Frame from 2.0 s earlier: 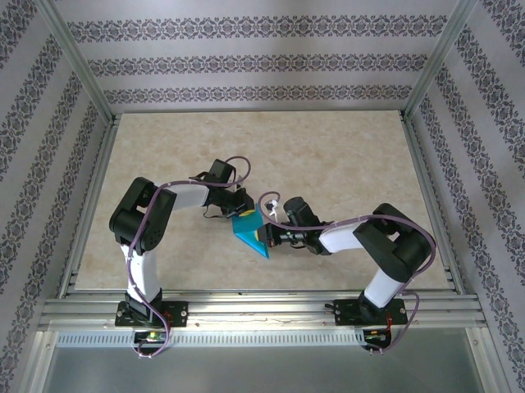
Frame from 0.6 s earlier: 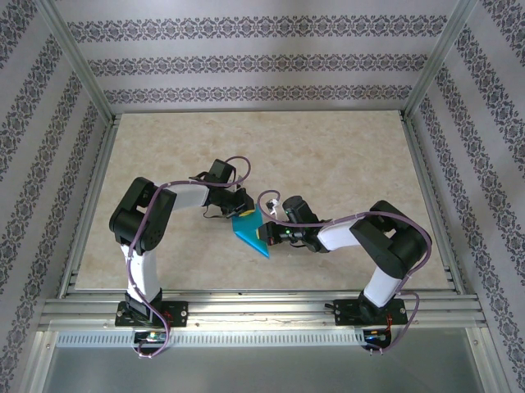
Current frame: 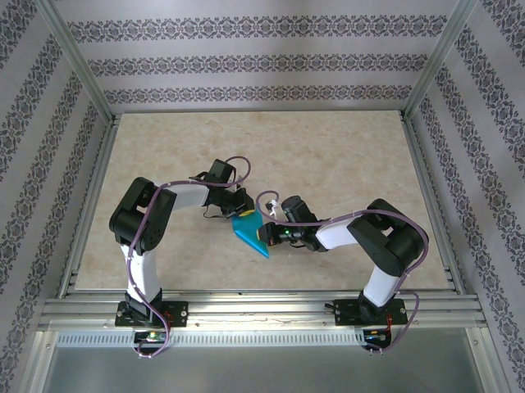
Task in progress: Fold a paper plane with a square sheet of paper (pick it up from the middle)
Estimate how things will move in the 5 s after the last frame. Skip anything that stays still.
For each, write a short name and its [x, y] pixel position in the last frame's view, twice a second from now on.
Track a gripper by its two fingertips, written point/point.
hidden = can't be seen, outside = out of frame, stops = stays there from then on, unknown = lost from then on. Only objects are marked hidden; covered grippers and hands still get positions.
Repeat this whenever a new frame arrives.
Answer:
robot's left gripper: [252, 212]/[254, 210] [252, 212]/[254, 210] [252, 212]/[254, 210] [252, 212]/[254, 210] [252, 203]/[258, 200] [246, 223]/[246, 223] [250, 230]/[251, 229] [249, 234]/[250, 233] stops
robot's right gripper: [258, 234]/[258, 234] [259, 233]/[259, 233] [258, 233]/[258, 233] [258, 233]/[258, 233] [258, 233]/[258, 233] [258, 233]/[258, 233] [258, 233]/[258, 233] [258, 233]/[258, 233] [258, 233]/[258, 233] [258, 222]/[266, 222] [250, 244]/[250, 244]

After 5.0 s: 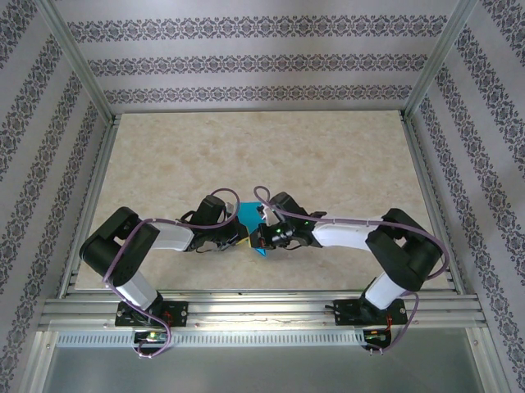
robot's right gripper: [250, 244]/[250, 244] [251, 248]/[251, 248] [253, 249]/[253, 249] [254, 251]/[254, 251] [256, 254]/[256, 254] [263, 259]/[263, 259] [257, 248]/[257, 248] stops

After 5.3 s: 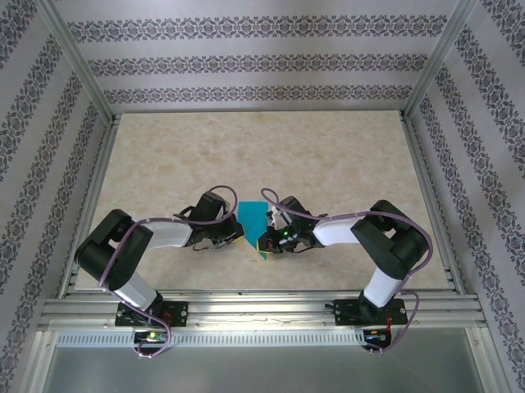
robot's left gripper: [243, 234]/[243, 234] [232, 228]/[232, 228] [232, 221]/[232, 221] [245, 230]/[245, 230] [246, 230]/[246, 230] [245, 230]/[246, 230] [244, 230]/[245, 230] [244, 230]/[245, 230] [244, 230]/[245, 230] [244, 230]/[245, 230] [244, 221]/[244, 221]
robot's right gripper: [259, 249]/[259, 249] [259, 249]/[259, 249] [260, 250]/[260, 250] [260, 250]/[260, 250] [259, 246]/[259, 247] [256, 251]/[256, 251] [256, 249]/[256, 249] [260, 252]/[260, 252] [271, 258]/[271, 258] [260, 246]/[260, 246] [262, 249]/[262, 249]

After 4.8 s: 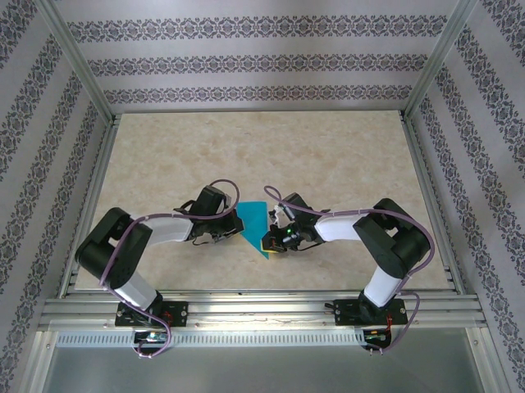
robot's left gripper: [243, 229]/[243, 229] [243, 231]/[244, 231] [239, 230]/[240, 230] [231, 224]/[233, 223] [230, 210]/[235, 207] [232, 214]/[237, 209] [232, 220]/[238, 215] [233, 223]/[239, 219] [233, 224]/[239, 219] [233, 222]/[239, 217] [230, 221]/[236, 216]
robot's right gripper: [262, 249]/[262, 249] [262, 249]/[262, 249] [262, 249]/[262, 249] [265, 249]/[265, 249] [275, 222]/[280, 223] [271, 228]/[276, 230] [268, 225]/[274, 226] [266, 226]/[271, 228] [265, 230]/[266, 230] [264, 228]/[265, 229] [264, 233]/[266, 234]

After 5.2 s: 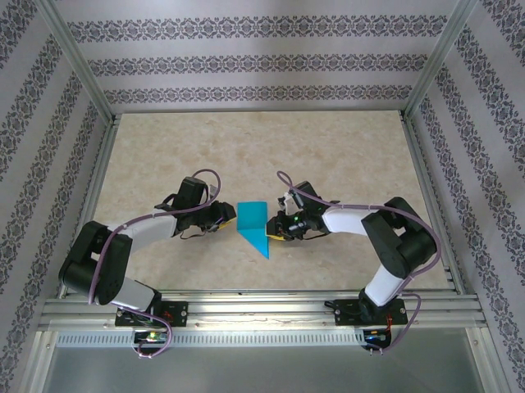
folded blue paper: [253, 226] [253, 226] [254, 221] [255, 219] [255, 219] [255, 219] [255, 219] [250, 218] [243, 218] [235, 219] [238, 215]
robot's left gripper: [230, 221]/[236, 216] [230, 223]/[236, 219] [234, 221]/[240, 216] [234, 220]/[242, 214] [239, 218]/[245, 212] [241, 204]/[242, 202] [241, 206]/[243, 204] [241, 205]/[241, 204] [233, 200]/[233, 200] [227, 200]/[227, 200] [227, 200]/[227, 199]
robot's right gripper: [266, 234]/[269, 235] [265, 234]/[267, 235] [263, 228]/[263, 228] [264, 225]/[264, 225] [264, 225]/[264, 225] [266, 228]/[266, 228] [267, 227]/[267, 227] [267, 227]/[269, 229] [283, 222]/[290, 224] [259, 242]/[266, 235] [239, 239]/[244, 233]

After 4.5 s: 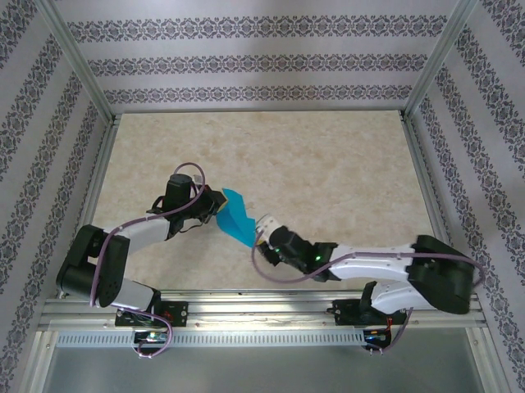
robot's left gripper: [227, 200]/[227, 200] [227, 200]/[227, 199] [227, 200]/[227, 199] [227, 200]/[227, 200] [227, 199]/[227, 199] [225, 204]/[225, 204] [223, 203]/[223, 203] [223, 202]/[223, 202] [223, 202]/[224, 202] [223, 203]/[224, 202] [220, 210]/[225, 201]
robot's right gripper: [260, 241]/[267, 235] [239, 239]/[244, 233] [243, 234]/[247, 229] [242, 230]/[249, 223] [245, 232]/[251, 226] [246, 234]/[252, 228] [248, 231]/[256, 224] [239, 238]/[245, 230] [234, 237]/[240, 229] [240, 234]/[242, 232] [246, 232]/[246, 232]

